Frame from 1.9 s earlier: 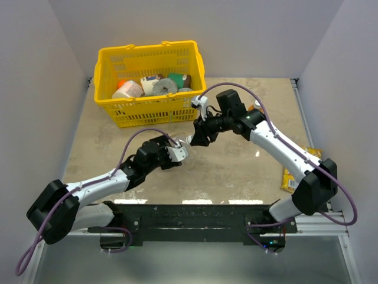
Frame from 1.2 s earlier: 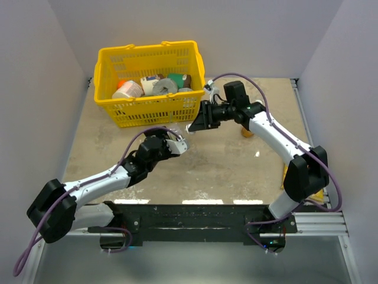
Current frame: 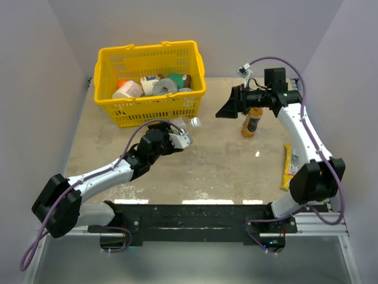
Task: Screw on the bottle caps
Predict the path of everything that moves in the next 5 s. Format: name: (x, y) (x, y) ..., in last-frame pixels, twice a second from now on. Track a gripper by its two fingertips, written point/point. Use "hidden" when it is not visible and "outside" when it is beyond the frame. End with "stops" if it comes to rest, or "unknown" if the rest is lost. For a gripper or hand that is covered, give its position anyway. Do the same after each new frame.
clear plastic bottle: (171, 130) (182, 144) (183, 146) (182, 145) (178, 142) (169, 134) (168, 129) (177, 145) (178, 147) (178, 147) (174, 144)
white bottle cap: (196, 122) (203, 139) (204, 142) (202, 142) (198, 139) (192, 136) (192, 129) (198, 143) (198, 146) (198, 147) (192, 142)
robot's left gripper: (162, 122)/(171, 138) (178, 138)/(184, 157) (181, 139)/(185, 159) (181, 139)/(185, 158) (179, 135)/(184, 155) (162, 124)/(168, 140) (159, 120)/(166, 135) (173, 140)/(178, 158) (179, 143)/(183, 162) (180, 143)/(183, 162) (176, 137)/(181, 156)
robot's right gripper: (216, 116)/(223, 111) (220, 146)/(220, 127) (210, 150)/(207, 131) (205, 151)/(201, 136) (202, 147)/(200, 137) (192, 144)/(194, 138) (193, 142)/(196, 135) (210, 146)/(209, 126) (205, 154)/(199, 137) (201, 153)/(197, 141) (194, 148)/(191, 138)

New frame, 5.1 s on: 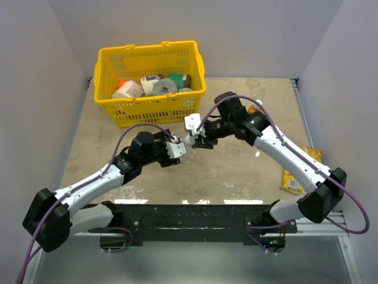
clear plastic bottle: (171, 143) (167, 134) (168, 135) (175, 147) (177, 149) (177, 149) (177, 149) (177, 149) (173, 145) (169, 140) (169, 138)
white bottle cap: (190, 140) (187, 133) (189, 135) (194, 148) (194, 150) (194, 151) hidden hidden hidden (187, 139) (190, 134)
robot's left gripper: (171, 135)/(177, 153) (161, 126)/(170, 143) (164, 127)/(173, 144) (175, 143)/(180, 162) (178, 142)/(182, 161) (178, 143)/(182, 162) (178, 143)/(182, 162) (178, 142)/(182, 161) (178, 140)/(182, 160) (164, 132)/(172, 149) (163, 131)/(172, 147)
robot's right gripper: (192, 147)/(190, 137) (192, 147)/(192, 146) (202, 144)/(205, 132) (204, 156)/(198, 135) (201, 160)/(193, 142) (196, 158)/(190, 145) (195, 157)/(189, 147) (196, 158)/(190, 145) (195, 155)/(190, 145) (190, 146)/(191, 137) (197, 148)/(200, 136)

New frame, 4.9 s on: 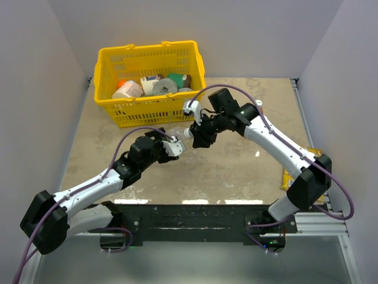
clear plastic bottle: (168, 137) (173, 143) (174, 145) (178, 145) (190, 139) (210, 130) (221, 126) (226, 123) stops
white bottle cap: (188, 133) (193, 137) (193, 139) (193, 140) hidden hidden hidden hidden hidden hidden (232, 104)
robot's left gripper: (162, 130)/(171, 147) (171, 136)/(179, 153) (174, 138)/(181, 156) (174, 139)/(182, 157) (172, 136)/(182, 156) (171, 138)/(181, 157) (170, 140)/(180, 159) (169, 140)/(180, 159) (169, 140)/(180, 159) (170, 140)/(180, 159) (169, 132)/(181, 151)
robot's right gripper: (194, 146)/(195, 140) (201, 149)/(202, 130) (193, 147)/(193, 130) (190, 145)/(190, 135) (204, 131)/(206, 122) (215, 123)/(218, 114) (226, 114)/(229, 107) (223, 113)/(228, 106) (223, 116)/(229, 106) (221, 113)/(231, 98) (223, 97)/(241, 84)

